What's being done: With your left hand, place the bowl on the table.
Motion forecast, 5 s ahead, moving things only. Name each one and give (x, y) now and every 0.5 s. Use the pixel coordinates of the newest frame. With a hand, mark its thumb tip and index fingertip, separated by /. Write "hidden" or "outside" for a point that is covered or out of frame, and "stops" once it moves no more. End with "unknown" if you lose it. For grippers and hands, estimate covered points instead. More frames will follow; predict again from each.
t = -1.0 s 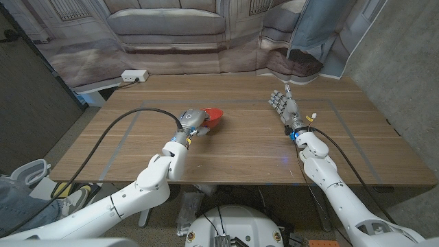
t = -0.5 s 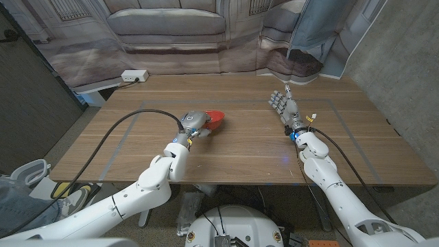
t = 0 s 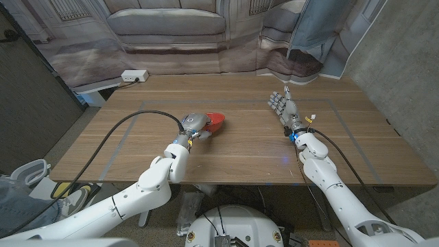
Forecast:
left robot hand: (211, 132)/(210, 125) (211, 133)/(210, 125) (211, 135)/(210, 127) (211, 137)/(210, 130) (211, 138)/(210, 131) (214, 138)/(212, 131) (219, 138)/(214, 130) (220, 137)/(214, 128) (220, 136)/(215, 124) (220, 135)/(216, 121) (221, 132)/(216, 119)

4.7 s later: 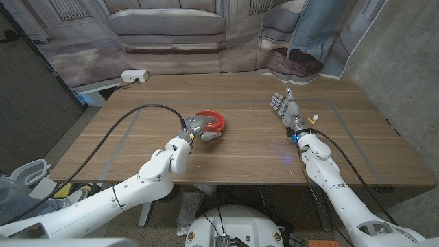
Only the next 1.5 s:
left robot hand: (221, 134)/(216, 120) (220, 131)/(216, 118) (219, 128)/(214, 114) (218, 126)/(213, 111)

